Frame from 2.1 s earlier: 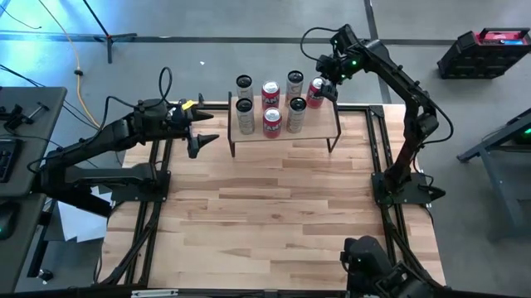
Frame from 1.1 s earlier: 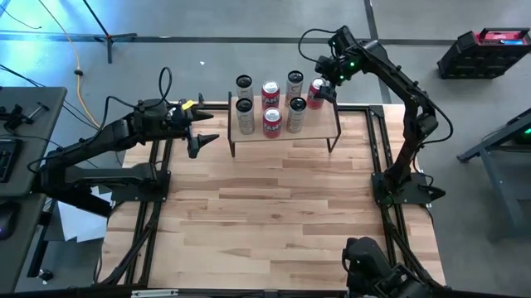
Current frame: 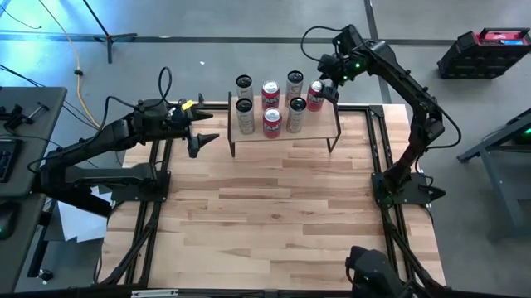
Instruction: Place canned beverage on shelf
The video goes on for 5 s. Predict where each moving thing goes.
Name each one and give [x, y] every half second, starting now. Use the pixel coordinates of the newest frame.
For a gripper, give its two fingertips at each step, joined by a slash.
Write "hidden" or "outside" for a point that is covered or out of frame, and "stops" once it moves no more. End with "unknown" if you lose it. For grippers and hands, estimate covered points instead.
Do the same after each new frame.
robot's left gripper: [213, 116]/[219, 134] [213, 116]/[219, 134] [213, 116]/[219, 134] [209, 107]/[219, 122] [188, 95]/[203, 106] [177, 98]/[191, 109] [176, 100]/[192, 109] [168, 108]/[185, 112] [172, 111]/[190, 108] [167, 114]/[184, 109] [168, 117]/[184, 111]
robot's right gripper: [315, 95]/[319, 80] [317, 93]/[322, 77] [316, 93]/[321, 78] [320, 90]/[326, 74] [322, 108]/[325, 89] [320, 128]/[322, 107] [319, 139]/[320, 116] [322, 146]/[321, 123] [324, 152]/[321, 129] stops

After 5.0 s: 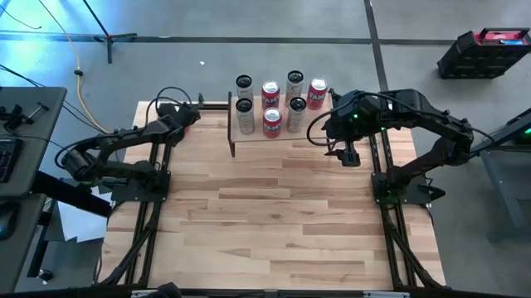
red soda can: [181, 120] hidden hidden [198, 145] [210, 164] [230, 198] [247, 217] [260, 212] [264, 209] [265, 209] hidden
robot's left gripper: [168, 117]/[184, 111] [170, 118]/[184, 112] [179, 120]/[193, 118] [190, 133]/[203, 137] [208, 157]/[215, 169] [234, 189]/[233, 205] [251, 209]/[250, 227] [264, 205]/[268, 221] [265, 201]/[270, 218] [263, 199]/[266, 218] [241, 203]/[242, 224]
robot's right gripper: [325, 154]/[322, 131] [325, 154]/[322, 131] [325, 155]/[322, 133] [326, 165]/[322, 142] [320, 169]/[317, 145] [311, 196]/[309, 171] [304, 232]/[309, 208] [290, 256]/[296, 232] [278, 231]/[286, 209] [271, 221]/[282, 198] [256, 215]/[270, 194]

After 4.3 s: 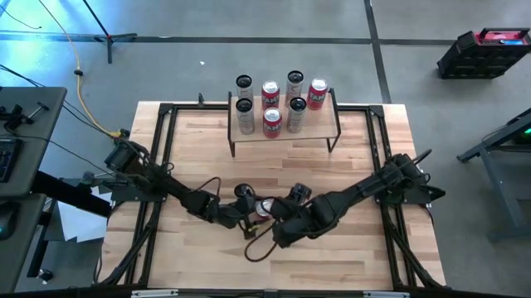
robot's left gripper: [265, 200]/[270, 219] [249, 200]/[251, 220] [234, 203]/[236, 224] [235, 203]/[238, 223] [234, 204]/[239, 224] [231, 212]/[233, 233] [217, 231]/[214, 254] [220, 225]/[216, 250] stops
robot's right gripper: [274, 223]/[284, 200] [261, 217]/[274, 195] [254, 210]/[270, 193] [257, 209]/[275, 196] [257, 212]/[275, 200] [261, 217]/[271, 204] [261, 237]/[253, 220] [273, 242]/[258, 231] [277, 244]/[262, 234] [277, 247]/[259, 234] [275, 246]/[260, 229]

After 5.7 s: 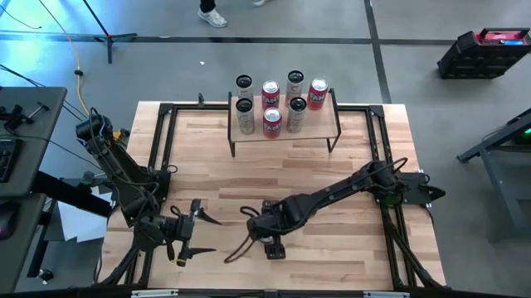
red soda can: hidden hidden hidden hidden hidden [319, 132] [320, 123] [322, 117] stops
robot's left gripper: [221, 225]/[216, 249] [221, 226]/[216, 250] [221, 225]/[216, 249] [222, 219]/[218, 243] [225, 171]/[229, 194] [223, 136]/[230, 159] [224, 127]/[231, 149] stops
robot's right gripper: [265, 246]/[264, 223] [266, 248]/[264, 225] [267, 244]/[263, 227] [279, 231]/[273, 213] [309, 191]/[299, 173] [323, 147]/[316, 129] [325, 125]/[323, 109] [324, 121]/[324, 106] [325, 121]/[325, 106] [326, 120]/[327, 105] [321, 121]/[322, 107]

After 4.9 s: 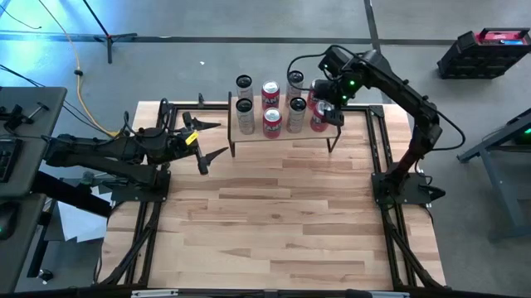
robot's right gripper: [322, 120]/[323, 106] [320, 121]/[322, 106] [319, 120]/[320, 105] [317, 123]/[320, 107] [319, 122]/[323, 104] [322, 121]/[326, 102] [327, 118]/[333, 99] [319, 112]/[328, 93] [322, 114]/[330, 95] [326, 112]/[334, 91] [322, 101]/[331, 82]

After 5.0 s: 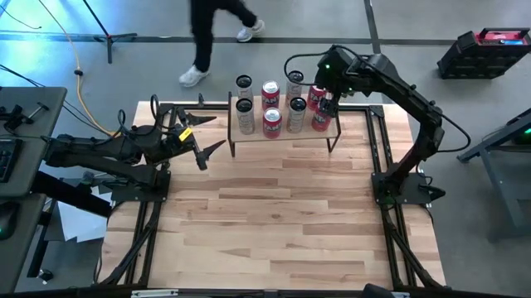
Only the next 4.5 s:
robot's right gripper: [322, 101]/[331, 82] [321, 104]/[329, 85] [323, 100]/[332, 80] [321, 101]/[329, 82] [322, 100]/[330, 81] [321, 100]/[329, 81] [317, 105]/[324, 86] [322, 122]/[327, 103] [330, 123]/[337, 104] [333, 113]/[341, 94]

